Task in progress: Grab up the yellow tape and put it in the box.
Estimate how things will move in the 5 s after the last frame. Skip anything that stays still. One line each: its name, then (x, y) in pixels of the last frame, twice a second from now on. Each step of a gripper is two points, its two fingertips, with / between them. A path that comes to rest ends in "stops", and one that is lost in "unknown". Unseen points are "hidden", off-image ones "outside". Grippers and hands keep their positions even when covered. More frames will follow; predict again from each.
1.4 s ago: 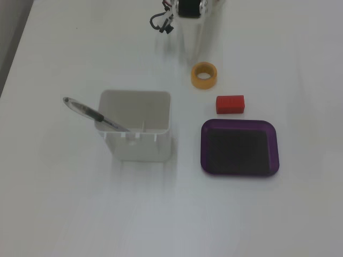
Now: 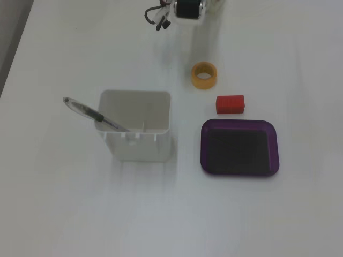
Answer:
yellow tape roll: (204, 76) (204, 76) (205, 76) (221, 57) (256, 79) (229, 122) (221, 135) (221, 141) stops
gripper: (189, 50)/(187, 56) (207, 51)/(207, 62) (206, 58)/(207, 68) (213, 54)/(213, 54) (262, 63)/(262, 63) (226, 119)/(226, 119) (225, 128)/(225, 128) (224, 127)/(225, 133) (232, 75)/(234, 83) outside (194, 44)/(193, 46)

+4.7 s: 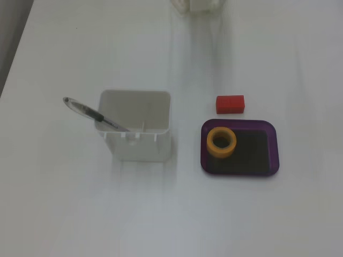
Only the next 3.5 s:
gripper: (217, 6)/(218, 7) (189, 53)/(187, 56) stops

